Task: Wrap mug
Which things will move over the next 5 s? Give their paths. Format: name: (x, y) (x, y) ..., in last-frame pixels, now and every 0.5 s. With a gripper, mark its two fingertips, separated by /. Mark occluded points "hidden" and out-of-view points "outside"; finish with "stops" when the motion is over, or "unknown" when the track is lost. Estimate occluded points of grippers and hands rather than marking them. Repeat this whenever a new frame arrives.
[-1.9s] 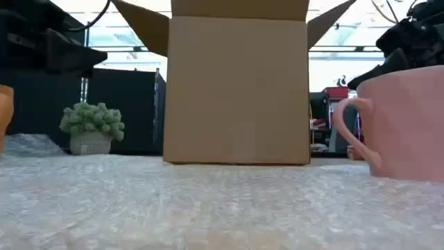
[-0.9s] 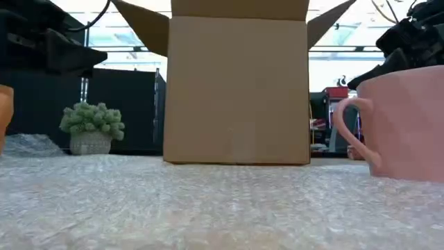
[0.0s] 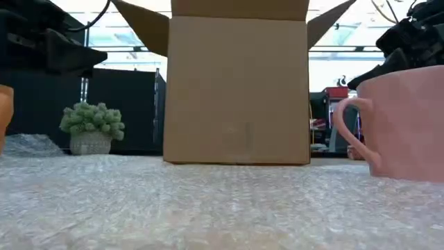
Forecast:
right gripper: (348, 85)/(350, 87) (348, 85)/(350, 87) (344, 75)/(347, 78) outside outside outside outside outside outside outside outside

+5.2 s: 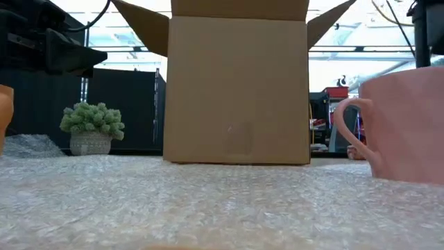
bubble wrap sheet: (228, 195) (228, 195) (229, 193) (231, 190) (233, 188) (234, 189) (234, 189) (230, 191) (227, 194) stops
right gripper: outside outside outside outside (382, 35)/(392, 45) (322, 64)/(326, 68) outside outside outside outside outside

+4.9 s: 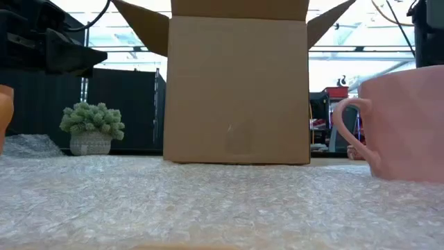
cardboard box: (237, 82) (237, 82) (237, 82) (239, 82) (264, 82) (271, 82) (271, 82) (274, 83) stops
left gripper: (108, 55)/(106, 57) (108, 55)/(107, 57) (109, 34)/(108, 37) (145, 11)/(143, 14) outside outside (264, 30)/(262, 34) (250, 85)/(248, 88) (269, 64)/(267, 68) (294, 43)/(286, 56) (324, 53)/(309, 73)

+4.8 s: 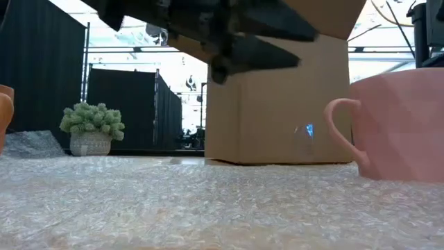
pink mug: (395, 124) (393, 124) (390, 123) (380, 120) (349, 119) (332, 125) (330, 126) stops
bubble wrap sheet: (223, 195) (223, 194) (224, 193) (225, 192) (225, 191) (225, 190) (225, 190) (225, 190) (235, 185) (247, 180) (260, 175)
left gripper: (317, 35)/(300, 62) (334, 80)/(324, 91) (347, 116)/(342, 113) (336, 111)/(331, 108) (301, 100)/(296, 97) (299, 109)/(286, 112) (287, 56)/(274, 74) (278, 51)/(265, 68) (279, 51)/(265, 68) (282, 49)/(267, 67) (285, 48)/(269, 65)

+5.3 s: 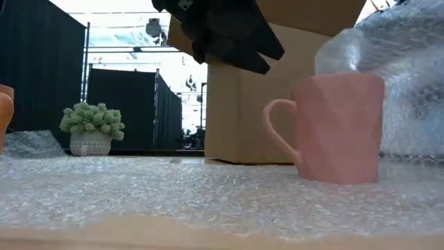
pink mug: (330, 128) (330, 128) (330, 128) (329, 128) (329, 128) (329, 128) (330, 128) (333, 127) (337, 127) stops
left gripper: (282, 55)/(268, 71) (286, 51)/(271, 67) (304, 58)/(284, 73) (306, 78)/(291, 101) (305, 79)/(291, 101) (306, 78)/(291, 101) (307, 78)/(292, 101) (311, 76)/(291, 97) (316, 75)/(292, 91) (320, 75)/(294, 91) (317, 82)/(293, 97)
right gripper: (362, 36)/(365, 40) (305, 69)/(309, 72) (296, 74)/(299, 76) (307, 66)/(311, 68) (349, 68)/(354, 71) (376, 72)/(385, 77) (348, 62)/(360, 67) (334, 76)/(342, 80) (328, 87)/(335, 89) (328, 86)/(335, 88) (319, 79)/(325, 82)

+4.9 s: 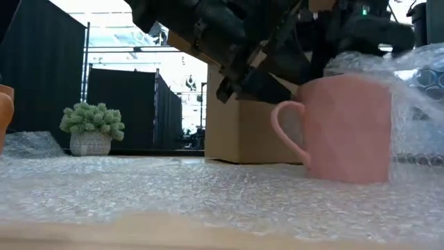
pink mug: (339, 128) (339, 128) (341, 129) (345, 130) (345, 130) (345, 130) (348, 130) (353, 128) stops
bubble wrap sheet: (264, 175) (264, 175) (266, 173) (269, 170) (269, 170) (269, 170) (271, 170) (272, 169) (273, 165) stops
left gripper: (316, 82)/(293, 97) (320, 83)/(295, 99) (320, 84)/(298, 102) (321, 84)/(300, 102) (321, 84)/(300, 102) (321, 84)/(300, 102) (323, 83)/(302, 101) (330, 77)/(306, 98) (321, 84)/(302, 102) stops
right gripper: (318, 80)/(325, 83) (322, 76)/(329, 78) (334, 83)/(341, 85) (334, 92)/(341, 94) (327, 71)/(333, 73) (333, 87)/(340, 89) (336, 96)/(343, 98) (336, 91)/(343, 93) (325, 78)/(332, 80) (319, 72)/(326, 74) (334, 77)/(341, 80)

